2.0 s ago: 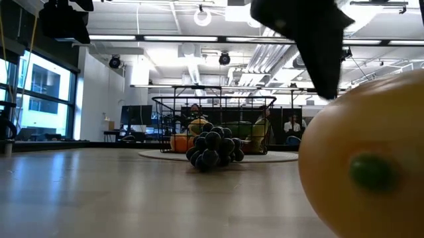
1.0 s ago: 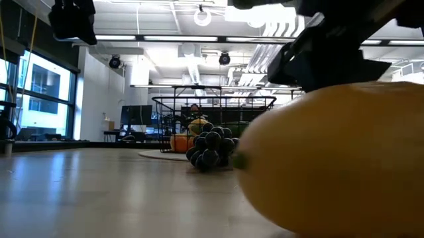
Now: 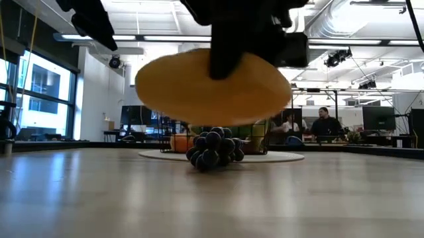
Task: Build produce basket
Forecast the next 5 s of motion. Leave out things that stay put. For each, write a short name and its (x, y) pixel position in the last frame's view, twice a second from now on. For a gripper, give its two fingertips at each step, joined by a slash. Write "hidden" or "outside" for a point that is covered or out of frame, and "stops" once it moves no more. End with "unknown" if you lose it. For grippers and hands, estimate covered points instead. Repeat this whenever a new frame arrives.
yellow mango: (213, 87) (201, 64) (210, 58) (220, 56) (228, 75) (231, 88) (228, 97) (229, 116) (229, 122) stops
robot's left gripper: (115, 49)/(112, 36) (120, 47)/(119, 36) (120, 45)/(123, 33) (131, 43)/(142, 29) (148, 53)/(163, 39) (157, 71)/(174, 59) (173, 81)/(191, 67) (191, 91)/(208, 75) (189, 94)/(208, 76) (197, 120)/(218, 102) (201, 162)/(223, 149)
robot's right gripper: (230, 83)/(248, 105) (201, 64)/(222, 77) (209, 48)/(221, 55) (223, 58)/(228, 60) (231, 74)/(235, 77) (238, 94)/(241, 96) (232, 99)/(236, 99) (234, 97)/(240, 96) (234, 82)/(245, 83) (235, 66)/(247, 70) (235, 66)/(248, 69)

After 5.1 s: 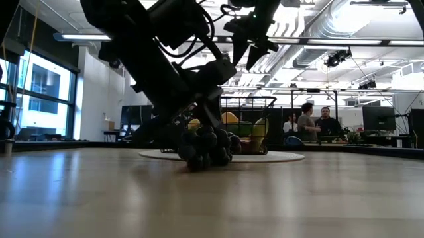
dark grape bunch: (208, 148) (201, 143) (198, 113) (206, 57) (194, 68) (185, 98) (181, 113) (178, 121) (176, 126) stops
robot's left gripper: (200, 166)/(223, 154) (204, 162)/(212, 159) (222, 124)/(222, 124) (221, 55)/(221, 55) (200, 62)/(200, 62) (193, 95)/(193, 95) (183, 105)/(187, 104) (180, 107)/(188, 104) (188, 83)/(195, 77) (174, 58)/(180, 49) (135, 62)/(135, 50)
robot's right gripper: (235, 66)/(247, 69) (241, 68)/(253, 69) (249, 67)/(261, 67) (258, 56)/(269, 55) (256, 46)/(266, 47) (255, 46)/(266, 47) (255, 46)/(266, 47) (257, 47)/(268, 48) (250, 44)/(261, 48) (235, 50)/(244, 57) (204, 12)/(213, 26)

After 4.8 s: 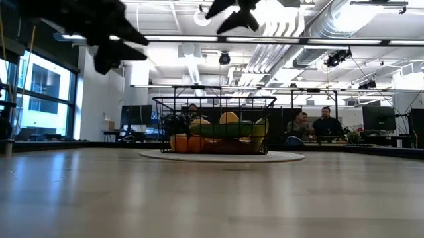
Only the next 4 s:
robot's left gripper: (149, 57)/(151, 45) (116, 65)/(112, 52) (107, 59)/(98, 47) (106, 65)/(98, 53) stops
robot's right gripper: (210, 23)/(220, 36) outside/(212, 11) (245, 3)/(251, 15) (292, 34)/(295, 47) (321, 53)/(319, 66) (331, 60)/(324, 76) (331, 65)/(326, 83) stops

